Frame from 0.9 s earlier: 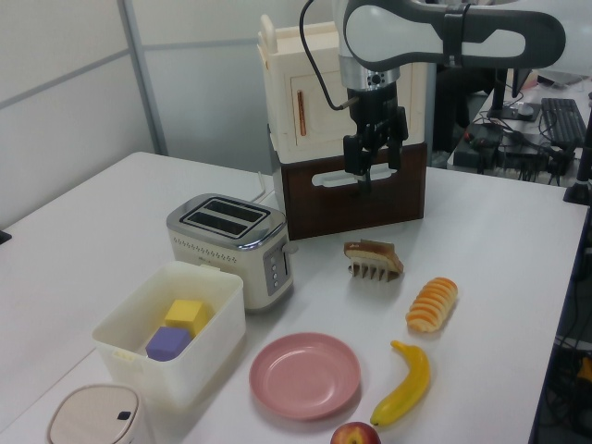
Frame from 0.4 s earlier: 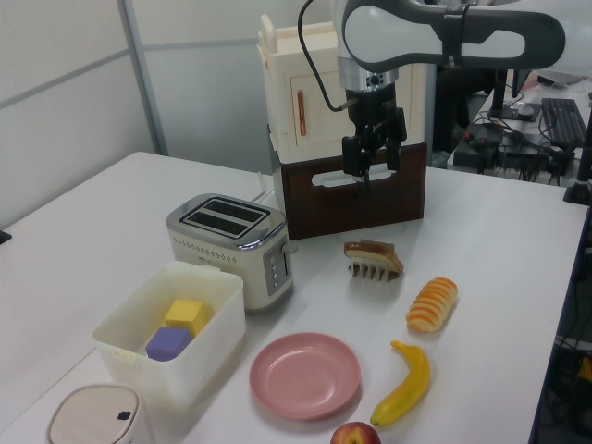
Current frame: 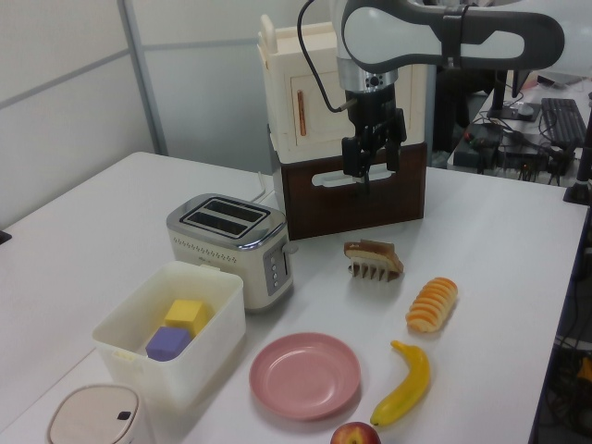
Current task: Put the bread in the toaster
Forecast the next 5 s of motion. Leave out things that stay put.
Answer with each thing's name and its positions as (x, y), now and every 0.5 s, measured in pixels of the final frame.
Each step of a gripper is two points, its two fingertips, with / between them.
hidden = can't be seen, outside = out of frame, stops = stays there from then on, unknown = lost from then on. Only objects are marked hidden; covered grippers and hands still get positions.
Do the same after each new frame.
slice of bread: (374, 260) (374, 260) (374, 260) (374, 260) (374, 260) (374, 260) (374, 260) (374, 260) (370, 262) (351, 202) (296, 165)
gripper: (393, 171)/(365, 193) (392, 171)/(365, 193) (392, 175)/(365, 198) (379, 177)/(352, 199) (366, 179)/(343, 202) (359, 201)/(340, 228) (359, 222)/(345, 252) (363, 235)/(355, 261) (361, 244)/(360, 249) (350, 183)/(349, 187) (304, 144)/(301, 146)

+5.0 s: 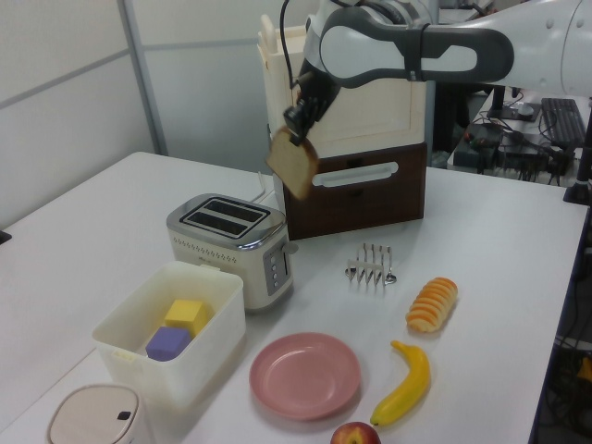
slice of bread: (292, 163) (258, 176) (238, 185) (234, 188) (232, 190) (231, 191) (233, 193) (237, 194) (238, 200) (233, 209) (230, 213)
gripper: (300, 142)/(298, 144) (258, 149)/(255, 150) (244, 170)/(241, 172) (239, 177)/(236, 178) (238, 179)/(234, 180) (235, 184)/(232, 185) (235, 184)/(232, 185) (236, 178)/(233, 179) (245, 189)/(238, 191) (260, 175)/(227, 186) (285, 175)/(249, 187)

